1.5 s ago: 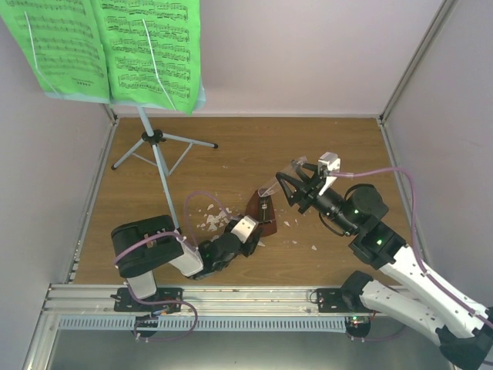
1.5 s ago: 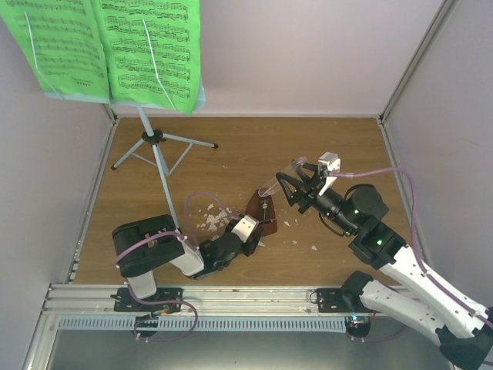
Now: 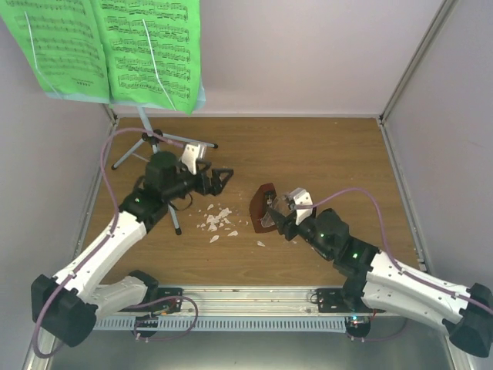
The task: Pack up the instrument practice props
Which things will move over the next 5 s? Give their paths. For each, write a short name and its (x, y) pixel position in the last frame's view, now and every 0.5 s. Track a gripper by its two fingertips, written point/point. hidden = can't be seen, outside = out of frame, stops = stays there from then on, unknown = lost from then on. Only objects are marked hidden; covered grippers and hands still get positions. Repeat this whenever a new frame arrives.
clear plastic metronome cover: (277, 210) (276, 210) (274, 210) (272, 210) (271, 210) (269, 210) (269, 209) stops
robot's left gripper: (210, 164)/(232, 172) (186, 148)/(213, 158) (181, 151)/(209, 162) stops
robot's right gripper: (269, 208)/(284, 197) (269, 212)/(284, 202) (264, 209)/(279, 200) (264, 208)/(280, 198) (263, 208)/(278, 198) (261, 208)/(277, 198) (261, 207)/(276, 198) (261, 207)/(276, 197) (260, 206)/(277, 196) (257, 209)/(277, 196) (256, 210)/(282, 195)

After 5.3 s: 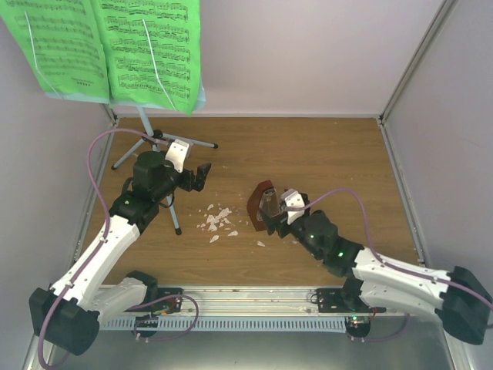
robot's left gripper: (182, 153)/(210, 165) (182, 154)/(210, 165) (182, 154)/(210, 165) (182, 154)/(210, 165) (182, 154)/(210, 165) (182, 154)/(210, 165) (183, 154)/(210, 165) (220, 167)/(242, 186) (256, 179)/(270, 202) (265, 180)/(274, 199) (267, 182)/(273, 194)
robot's right gripper: (259, 208)/(285, 191) (261, 198)/(282, 185) (262, 199)/(279, 189) (263, 196)/(276, 189) (263, 196)/(274, 190) (260, 196)/(273, 188) (260, 206)/(280, 193) (284, 181)/(312, 171) (297, 177)/(322, 171) stops

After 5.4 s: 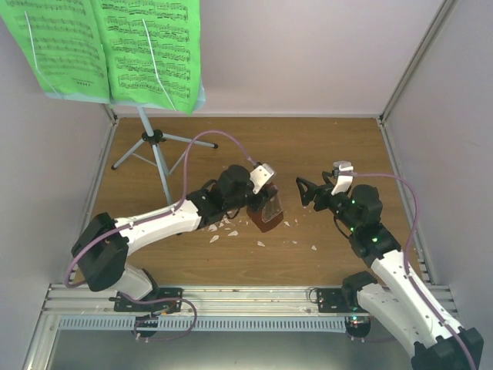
brown wooden metronome: (265, 207) (265, 205) (265, 203) (265, 201) (263, 200) (258, 196) (254, 194) (251, 192) stops
clear plastic metronome cover: (272, 205) (272, 202) (273, 199) (272, 196) (270, 195) (267, 192) (264, 188) (262, 186) stops
robot's left gripper: (266, 182)/(276, 192) (258, 177)/(273, 181) (250, 185)/(278, 194) (230, 189)/(255, 196) (234, 193)/(256, 201) (233, 193)/(255, 202) (225, 189)/(248, 197) (198, 151)/(223, 159) (180, 151)/(209, 161) stops
robot's right gripper: (298, 179)/(323, 173) (301, 181)/(327, 179) (293, 197)/(312, 197) (275, 216)/(289, 210) (265, 214)/(280, 204) (256, 210)/(272, 198) (248, 205)/(267, 189) (256, 221)/(278, 209) (249, 223)/(272, 215) (245, 215)/(269, 208) (247, 213)/(270, 204)

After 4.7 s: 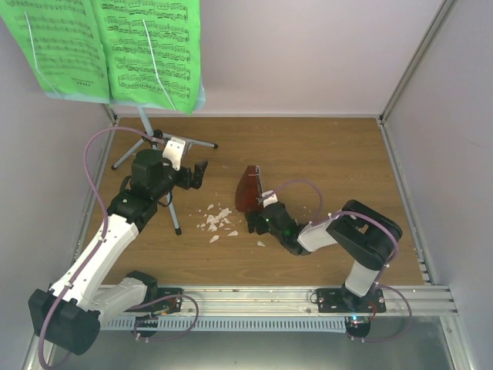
brown wooden metronome: (250, 190) (250, 189) (250, 188) (249, 187) (247, 186) (245, 186) (245, 187) (247, 186) (261, 184) (315, 178) (319, 181)
clear plastic metronome cover: (260, 184) (261, 183) (261, 181) (260, 180) (258, 178) (257, 177) (257, 177) (258, 178) (272, 177) (329, 173) (332, 176)
robot's right gripper: (246, 214)/(269, 206) (248, 212)/(272, 203) (250, 212)/(273, 202) (249, 211)/(271, 198) (253, 208)/(266, 199) (253, 208)/(267, 199) (255, 196)/(279, 182) (232, 170)/(254, 156) (248, 170)/(262, 165) (315, 161)/(331, 163) (329, 148)/(359, 157)

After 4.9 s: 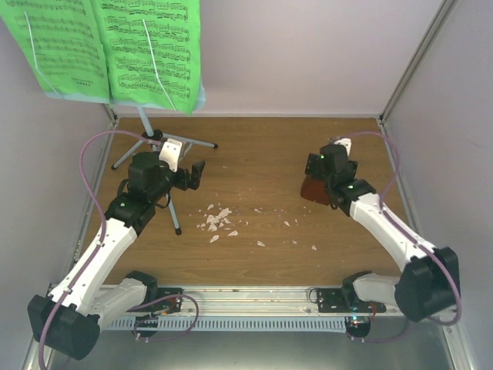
brown wooden metronome: (319, 181) (319, 181) (319, 181) (304, 175) (299, 173) stops
clear plastic metronome cover: (332, 176) (332, 176) (332, 176) (315, 170) (309, 168) stops
light blue tripod music stand: (132, 104) (132, 104) (132, 104) (132, 104) (132, 104) (132, 104) (132, 104) (138, 103) (177, 108) (220, 114) (242, 116)
green music sheet with faint notes: (60, 48) (60, 48) (60, 48) (60, 48) (60, 48) (60, 48) (60, 48) (67, 47) (113, 49) (163, 53) (189, 55)
green music sheet with bold notes: (150, 52) (150, 52) (150, 52) (150, 52) (150, 52) (150, 52) (150, 52) (157, 52) (206, 56) (264, 61) (294, 62)
robot's left gripper: (175, 153)/(203, 162) (174, 153)/(203, 162) (173, 153)/(202, 162) (173, 153)/(202, 162) (167, 158)/(195, 161) (148, 171)/(168, 165) (159, 169)/(168, 167) (165, 167)/(168, 166) (196, 172)/(200, 172) (232, 182)/(236, 182) (249, 183)/(252, 183)
robot's right gripper: (314, 157)/(344, 163) (358, 180)/(380, 195) (339, 195)/(350, 204) (318, 190)/(325, 194) (313, 178)/(326, 182) (320, 175)/(342, 177) (319, 181)/(341, 182) stops

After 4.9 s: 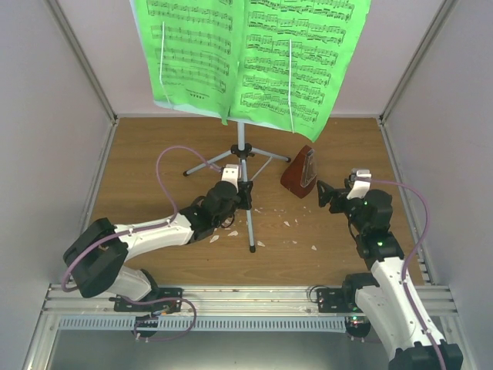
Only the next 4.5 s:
green music sheet with bold notes: (294, 62) (294, 62) (294, 62) (294, 62) (294, 62) (294, 62) (294, 62) (294, 62) (295, 61) (381, 57)
robot's left gripper: (249, 183)/(252, 183) (236, 181)/(260, 184) (206, 146)/(228, 152) (245, 122)/(260, 144) (262, 94)/(279, 112) (259, 93)/(278, 109) (268, 92)/(285, 106) (287, 89)/(298, 98) (298, 86)/(298, 86) (296, 86)/(297, 87)
robot's right gripper: (318, 182)/(345, 181) (321, 176)/(348, 177) (352, 114)/(383, 116) (354, 96)/(372, 80) (344, 84)/(351, 71) (328, 84)/(333, 73) (327, 74)/(329, 70) (329, 70)/(329, 70) (329, 70)/(329, 70) (402, 55)/(402, 55)

